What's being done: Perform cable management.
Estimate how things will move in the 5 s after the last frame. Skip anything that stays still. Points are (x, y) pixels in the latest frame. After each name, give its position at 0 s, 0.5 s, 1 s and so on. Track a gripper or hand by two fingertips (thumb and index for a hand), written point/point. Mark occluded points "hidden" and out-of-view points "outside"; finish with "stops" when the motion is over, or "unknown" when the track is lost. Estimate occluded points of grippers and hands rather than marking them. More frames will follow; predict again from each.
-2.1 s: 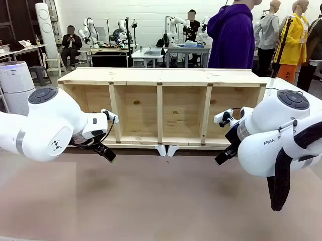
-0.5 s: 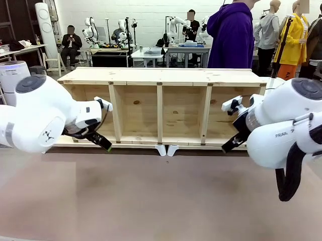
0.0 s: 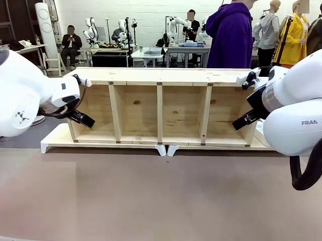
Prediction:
black power cord with plug: hidden (270, 106) (270, 106) (270, 106) (269, 106) (266, 103) (265, 98) hidden hidden hidden hidden
robot's left gripper: (92, 125)/(74, 116) (72, 106)/(51, 98) (57, 95)/(34, 87) stops
robot's right gripper: (255, 114)/(235, 125) (264, 99)/(239, 109) (290, 92)/(260, 100) (302, 92)/(273, 101) stops

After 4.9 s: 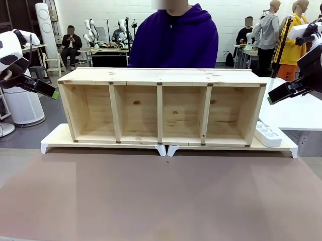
black power cord with plug: hidden hidden hidden hidden hidden (130, 156) (135, 164) (135, 168) (135, 172) stops

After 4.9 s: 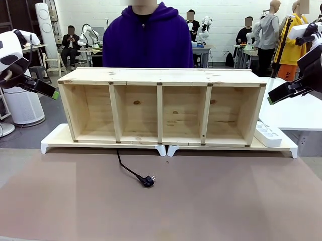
robot's right gripper: (301, 92)/(271, 100) (277, 92)/(251, 102) (202, 106)/(183, 117) (183, 120)/(165, 129) (167, 137)/(149, 147) (159, 148)/(143, 160) (159, 148)/(143, 160) (159, 148)/(143, 160) (149, 161)/(135, 172) (147, 167)/(133, 178) (147, 171)/(133, 182)

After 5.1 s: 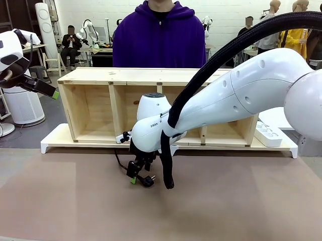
black power cord with plug: (134, 174) (134, 174) (134, 174) (134, 174) (135, 173) (137, 171) (137, 171) (137, 171) (138, 171) (144, 178) (158, 190)
robot's right gripper: (147, 171)/(133, 182) (149, 174)/(133, 185) (151, 176)/(140, 184) (149, 175)/(137, 184) (148, 176)/(141, 182) (145, 179)/(144, 180) (146, 178)/(143, 180) (146, 178)/(143, 180) (146, 178)/(143, 180) (154, 189)/(152, 192) (175, 204)/(172, 207)

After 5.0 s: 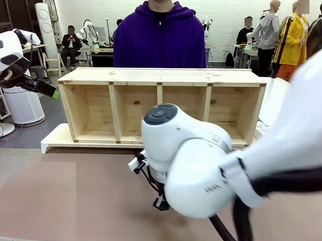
black power cord with plug: (158, 190) (172, 190) (173, 191) (193, 169) (213, 148) (232, 126) (242, 119) (240, 127) (236, 128) (236, 127) (239, 122)
robot's right gripper: (175, 204)/(172, 207) (189, 205)/(186, 208) (190, 206)/(187, 209) (200, 184)/(196, 187) (233, 148)/(228, 149) (276, 128)/(271, 128) (303, 110)/(298, 110) (298, 118)/(293, 118) (292, 122)/(288, 122) (292, 122)/(288, 122) (302, 109)/(298, 110)

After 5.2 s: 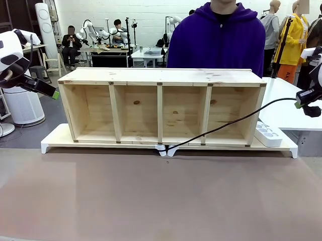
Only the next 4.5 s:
black power cord with plug: (242, 119) (240, 118) (238, 118) (237, 120) (236, 121) (236, 121) (236, 121) (236, 121) (236, 122) (233, 126)
human hand: outside outside outside outside outside outside (280, 83)/(277, 91) (280, 90)/(276, 97) (281, 91)/(274, 92) (280, 94)/(275, 97)
robot's right gripper: (302, 105)/(298, 105) (300, 100)/(296, 101) (294, 96)/(291, 97) (293, 95)/(289, 96) (291, 95)/(288, 96) (291, 95)/(288, 96) (291, 95)/(288, 96) (291, 95)/(288, 96) (293, 95)/(286, 97) (299, 93)/(282, 97)

